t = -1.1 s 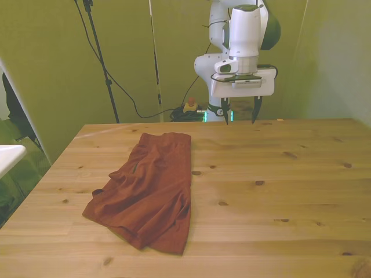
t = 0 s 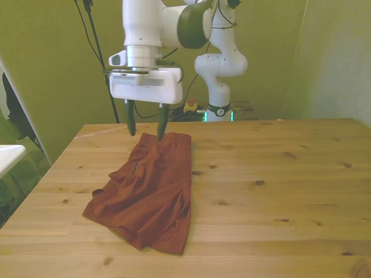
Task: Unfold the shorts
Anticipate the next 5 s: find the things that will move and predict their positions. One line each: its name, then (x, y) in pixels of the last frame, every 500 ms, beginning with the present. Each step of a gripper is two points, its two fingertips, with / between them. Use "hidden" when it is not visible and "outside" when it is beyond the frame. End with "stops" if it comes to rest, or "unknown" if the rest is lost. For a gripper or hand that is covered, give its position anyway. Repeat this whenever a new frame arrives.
rust-red shorts: (150, 195) (150, 195) (150, 195) (150, 195) (150, 195) (150, 195) (150, 195) (155, 196) (171, 201) (182, 208) (183, 208)
gripper: (133, 134)/(157, 139) (105, 154)/(122, 163) (109, 170)/(124, 179) (115, 177)/(129, 185) (117, 179)/(129, 186) (120, 181)/(126, 184) (122, 181)/(123, 181) (158, 165)/(158, 165) (247, 187)/(247, 187) (261, 205)/(262, 206) (242, 180)/(256, 183)

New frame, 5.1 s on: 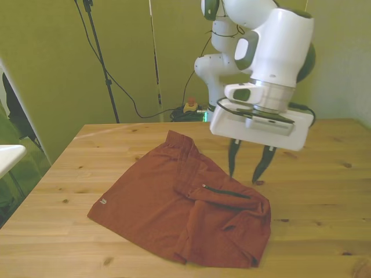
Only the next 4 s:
rust-red shorts: (183, 208) (183, 208) (183, 208) (183, 208) (183, 208) (183, 208) (183, 208) (185, 205) (193, 200)
gripper: (227, 171)/(246, 175) (173, 170)/(202, 170) (165, 181)/(194, 177) (165, 188)/(194, 183) (169, 193)/(197, 187) (175, 194)/(192, 190) (183, 187)/(189, 186) (227, 168)/(227, 168) (258, 144)/(258, 144)

